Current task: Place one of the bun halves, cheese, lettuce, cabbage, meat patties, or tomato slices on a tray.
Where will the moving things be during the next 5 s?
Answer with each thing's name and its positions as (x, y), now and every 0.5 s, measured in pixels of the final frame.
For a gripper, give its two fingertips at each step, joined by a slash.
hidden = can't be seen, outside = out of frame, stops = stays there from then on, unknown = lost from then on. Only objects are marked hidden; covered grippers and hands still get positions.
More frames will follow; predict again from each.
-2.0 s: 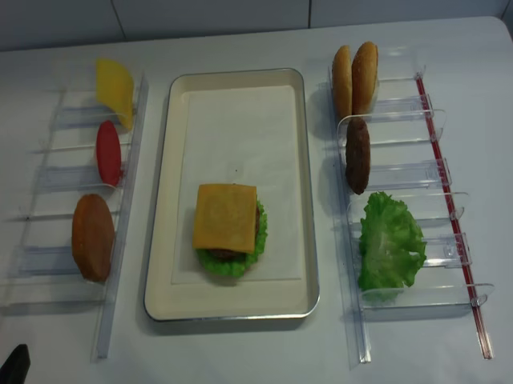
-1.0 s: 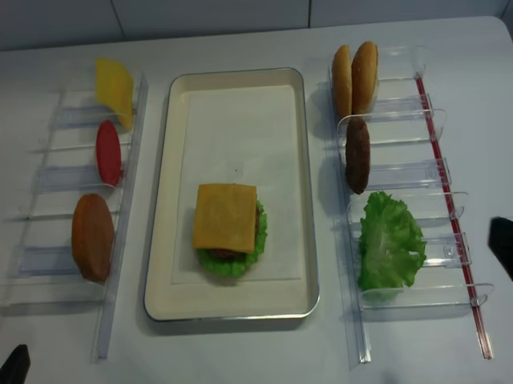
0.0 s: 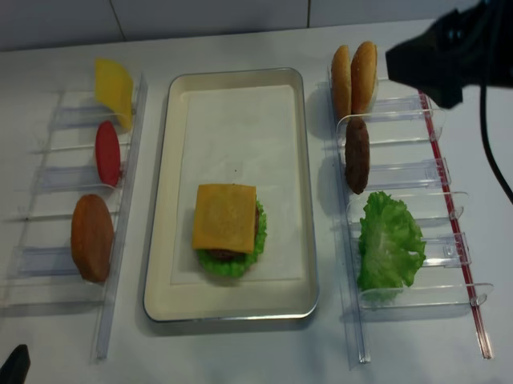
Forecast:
sesame top bun: (342, 82) (342, 82) (342, 82) (342, 82) (342, 82) (342, 76) (343, 53) (348, 39) (360, 41) (364, 105) (274, 148)
right gripper: (387, 63)/(390, 70) (340, 25)/(358, 36) (326, 32)/(348, 28) (325, 51)/(349, 44) (325, 69)/(352, 63) (329, 70)/(352, 65) (331, 44)/(353, 42) (342, 25)/(362, 26) (367, 17)/(382, 23) (374, 76)/(387, 87) (276, 122)/(291, 139)

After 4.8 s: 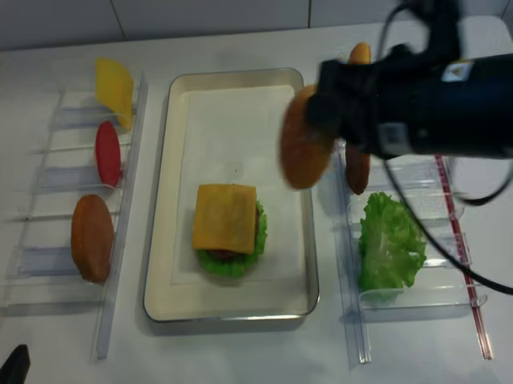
sesame top bun: (308, 137) (239, 161) (226, 192) (222, 205) (223, 206) (229, 209) (230, 213) stops
right gripper: (311, 110)/(325, 126) (241, 136)/(257, 153) (227, 164)/(243, 180) (222, 176)/(238, 192) (222, 178)/(237, 193) (221, 183)/(234, 198) (220, 188)/(233, 201) (230, 175)/(241, 182) outside outside outside

